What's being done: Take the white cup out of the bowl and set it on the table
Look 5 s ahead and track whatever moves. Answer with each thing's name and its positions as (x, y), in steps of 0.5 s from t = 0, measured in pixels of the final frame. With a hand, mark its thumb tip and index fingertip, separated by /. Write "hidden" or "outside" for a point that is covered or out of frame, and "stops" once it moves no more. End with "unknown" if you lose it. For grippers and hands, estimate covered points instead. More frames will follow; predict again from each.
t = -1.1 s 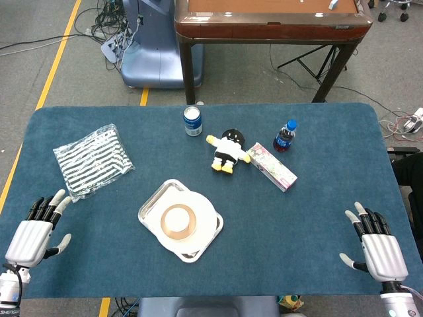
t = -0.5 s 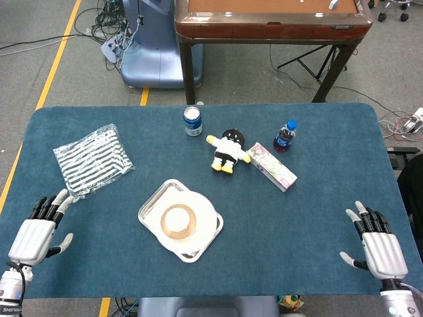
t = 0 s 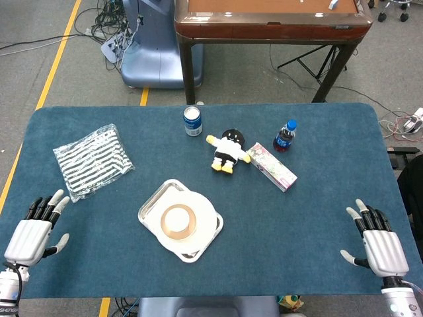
left robot hand: (67, 234)/(69, 197) (92, 237)/(105, 202) (115, 234)/(132, 207) (134, 240)/(151, 219) (148, 239)/(165, 219) (157, 238)/(174, 218) (164, 242)/(181, 222) (169, 242)/(185, 224) (171, 240)/(184, 224) (172, 238)/(181, 225) (172, 237)/(178, 226)
right robot hand: (341, 250)/(347, 208) (344, 248)/(351, 205) (347, 243)/(356, 202) stops

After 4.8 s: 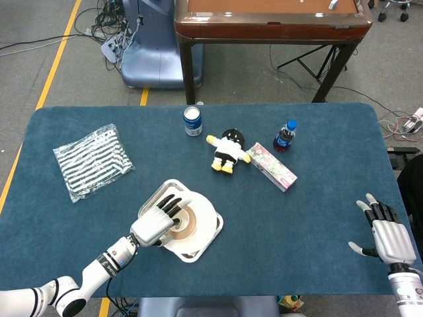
white cup: (177, 221) (176, 222) (170, 222) (166, 221) (156, 211) (146, 196) (144, 192) (144, 193) (145, 187) stops
left robot hand: (172, 237)/(179, 226) (171, 236)/(175, 227) (170, 236)/(172, 224) (168, 234)/(170, 222) (159, 224)/(161, 212) (149, 209)/(151, 197) (147, 204)/(148, 193) (145, 203)/(148, 193) (143, 199)/(148, 184) (130, 200)/(140, 177) (93, 216)/(101, 184)
right robot hand: (349, 242)/(358, 201) (348, 242)/(356, 202) (347, 242)/(354, 202) (346, 243)/(353, 202) (347, 242)/(355, 202) (348, 240)/(357, 200) (346, 240)/(354, 201) (347, 240)/(356, 201) (345, 241)/(353, 202) (342, 243)/(349, 203) (338, 249)/(342, 207)

